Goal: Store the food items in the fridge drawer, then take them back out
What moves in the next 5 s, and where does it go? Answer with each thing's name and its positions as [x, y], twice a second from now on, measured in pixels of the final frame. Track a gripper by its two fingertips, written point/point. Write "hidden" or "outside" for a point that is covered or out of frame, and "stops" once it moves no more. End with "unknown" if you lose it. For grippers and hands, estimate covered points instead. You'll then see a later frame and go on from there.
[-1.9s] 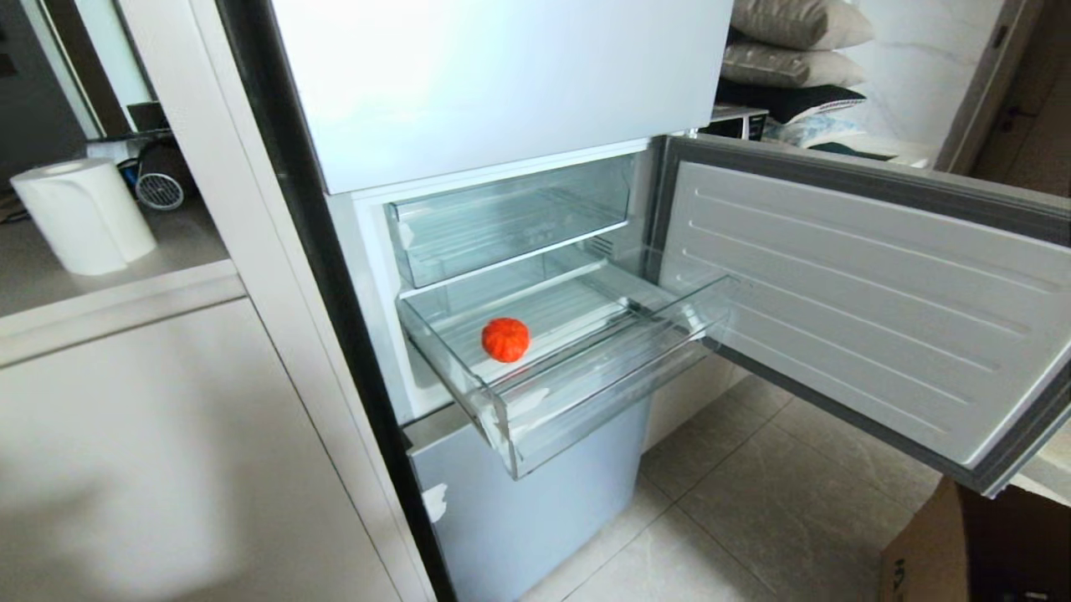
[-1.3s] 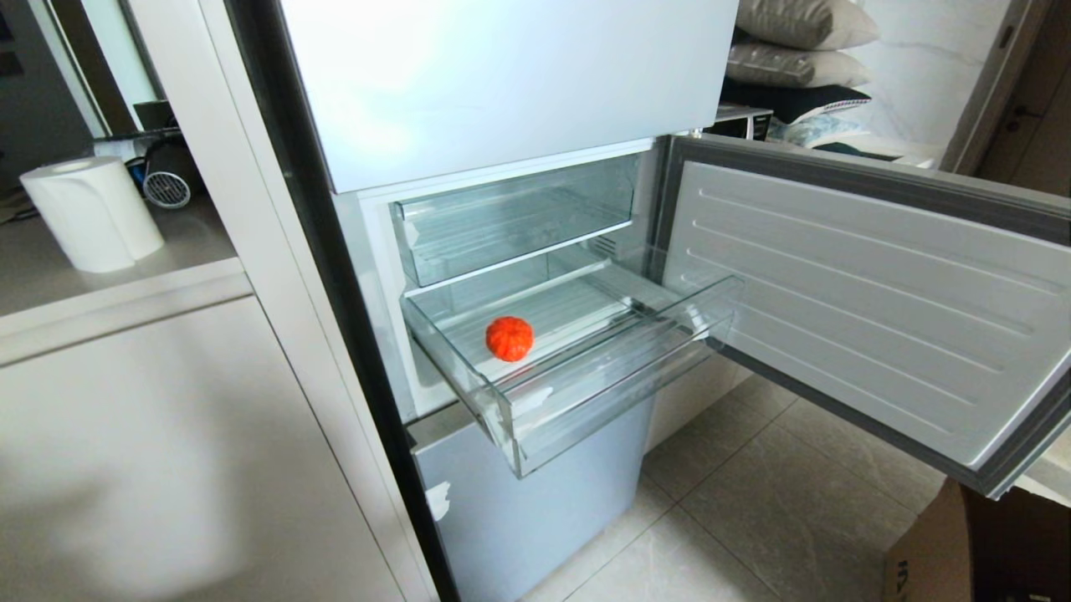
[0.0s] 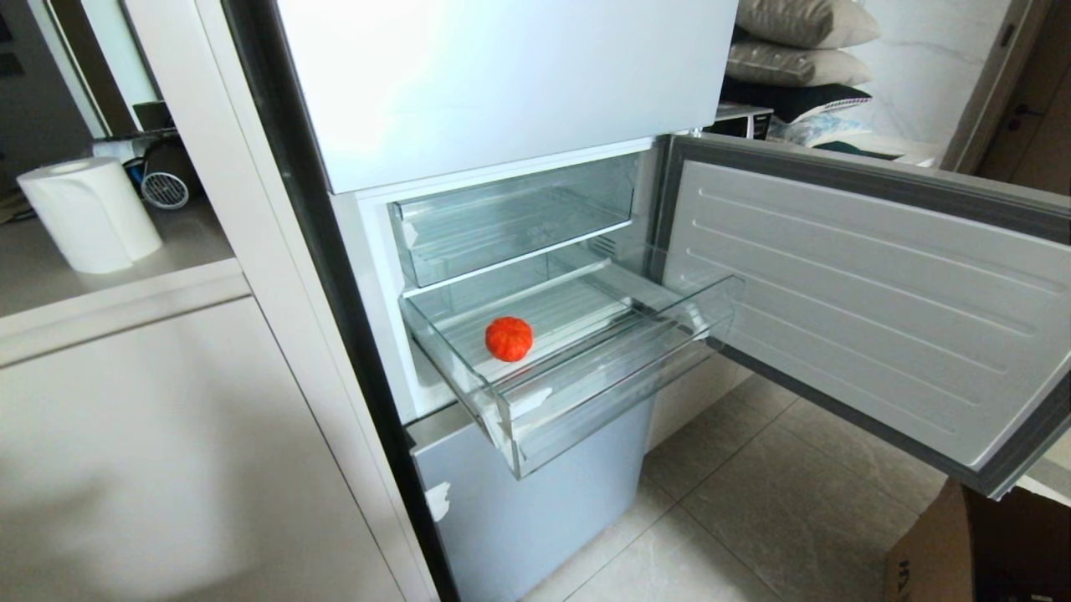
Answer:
small orange pumpkin: [509, 339] [509, 339] [509, 339] [509, 339] [510, 339] [512, 339] [565, 341] [688, 347] [771, 363] stops
clear plastic fridge drawer: [566, 353] [566, 353] [566, 353] [566, 353] [567, 353] [570, 354] [633, 358] [781, 372] [879, 393] stops
robot's right gripper: outside outside outside outside [1024, 437]/[1026, 438] [1022, 442]/[1024, 442] [1025, 442]/[1027, 442] [1030, 427]/[1033, 428] [1041, 354]/[1043, 355] [925, 319]/[951, 322] [793, 319]/[848, 322]

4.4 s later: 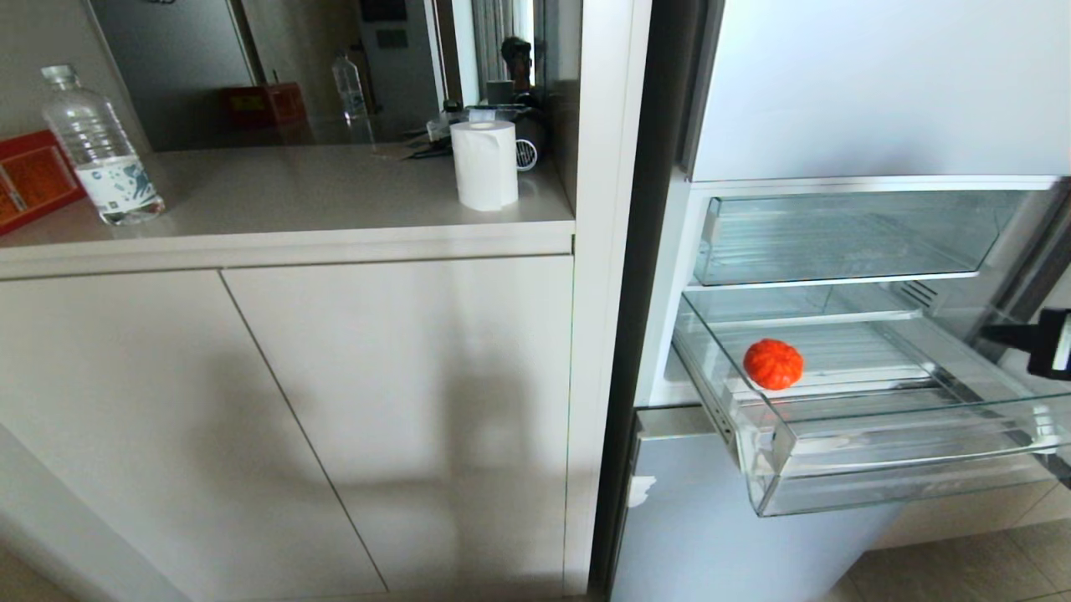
small orange pumpkin: [773, 365] [773, 365] [773, 365] [773, 365] [773, 365] [774, 361] [790, 352] [849, 339] hidden hidden hidden
robot's right gripper: [969, 304]/[981, 305] [812, 327]/[865, 329] [754, 314]/[816, 315] [734, 329]/[797, 330] [726, 342]/[789, 343] [732, 343]/[778, 343] [743, 333]/[790, 335] [795, 315]/[852, 319] [933, 322]/[1012, 333] outside outside

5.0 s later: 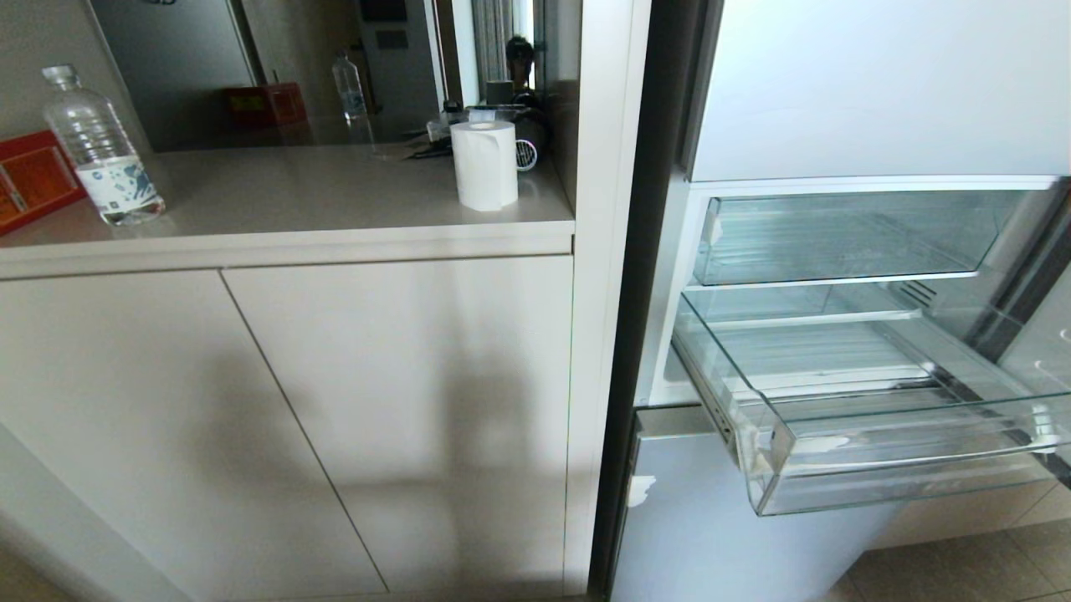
clear plastic fridge drawer: [882, 395] [825, 379] [667, 359] [598, 356] [587, 356] stops

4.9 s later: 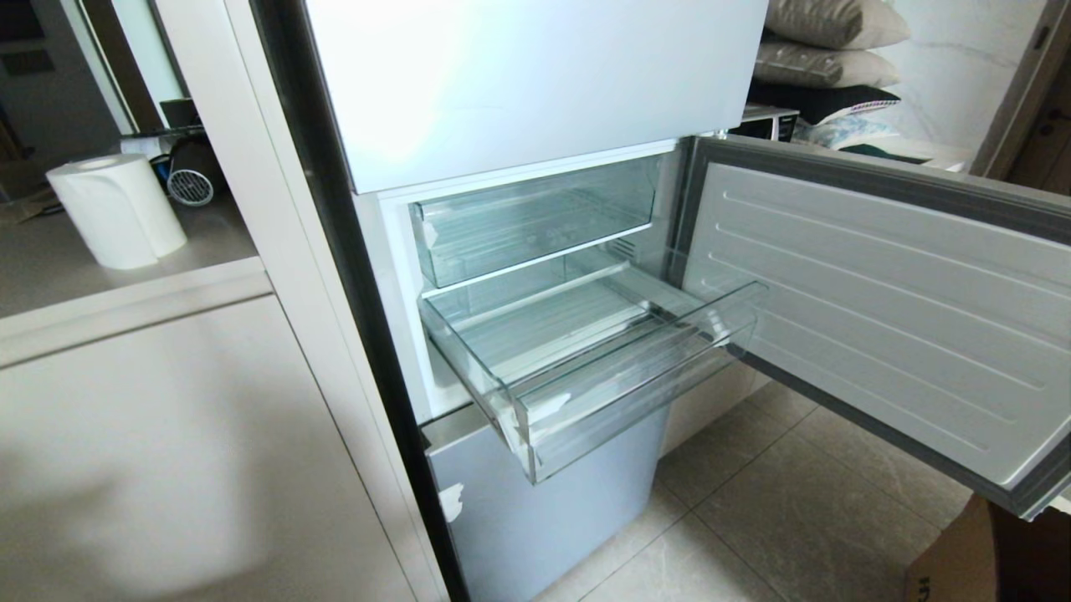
clear plastic fridge drawer: [587, 356] [587, 356] [587, 356] [587, 356] [587, 356] [587, 356] [587, 356] [583, 352] [566, 337] [543, 316] [536, 309]
robot's right gripper: outside outside outside outside outside [942, 413]/[945, 413] [793, 415]/[794, 415] [690, 385]/[691, 385] [620, 343]/[621, 343] [592, 299]/[593, 299] [566, 305]/[567, 305]

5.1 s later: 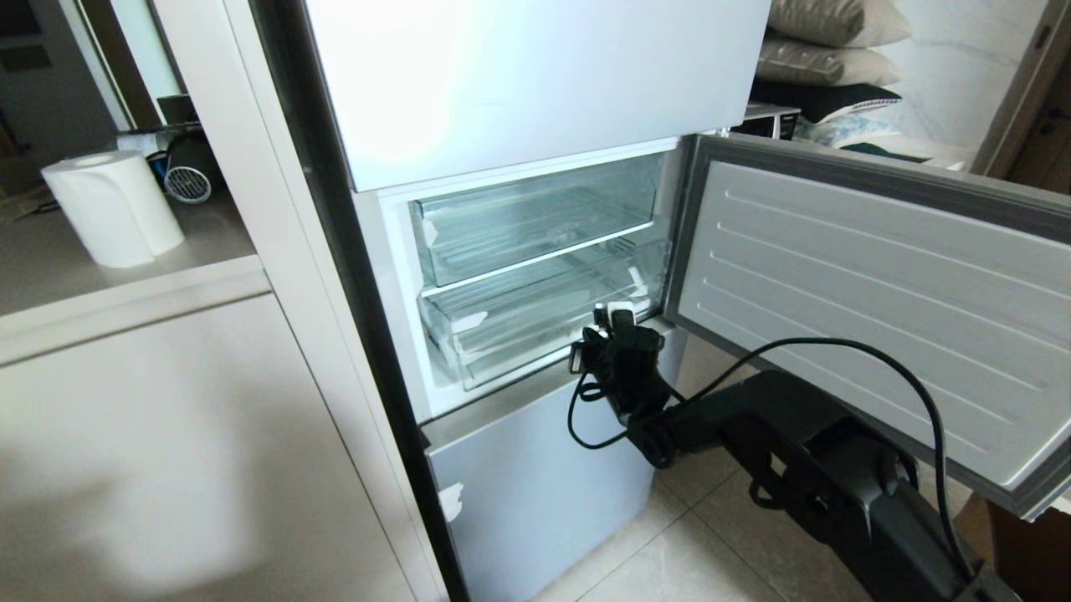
robot's left gripper: outside outside outside outside outside [52, 507]/[54, 509] [285, 408]/[288, 409] [402, 425]/[405, 425] [464, 377]/[466, 377] [486, 357]/[489, 357] [508, 362]/[511, 363]
robot's right gripper: [568, 310]/[569, 310] [581, 353]/[582, 353] [672, 401]/[673, 401] [749, 423]/[751, 423] [770, 449]/[772, 449] [755, 457]/[757, 457] [759, 457]/[760, 457] [758, 459]/[759, 459] [769, 455]/[771, 455] [776, 452]/[778, 452] [784, 448]/[786, 448]

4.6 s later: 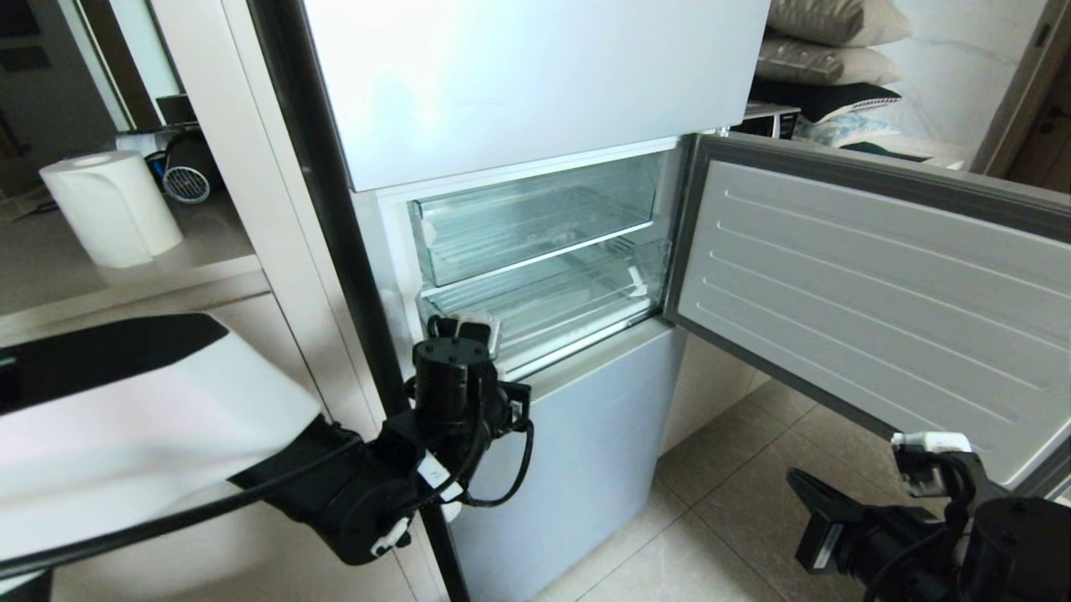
robot's left gripper: [493, 359]/[496, 360] [508, 362]/[510, 363] [484, 341]/[487, 341] [472, 319]/[474, 319] [479, 320]/[482, 320] [420, 286]/[423, 286] [123, 314]/[129, 313] outside outside outside outside
robot's right gripper: [776, 452]/[778, 452] [786, 446]/[788, 446] [803, 441]/[805, 442] [822, 445]/[824, 445] [842, 453]/[843, 453] [815, 464]/[817, 465] [810, 460]/[812, 461] [828, 465]/[830, 465] [825, 467]/[827, 467] [836, 457]/[838, 457] [903, 412]/[905, 412]

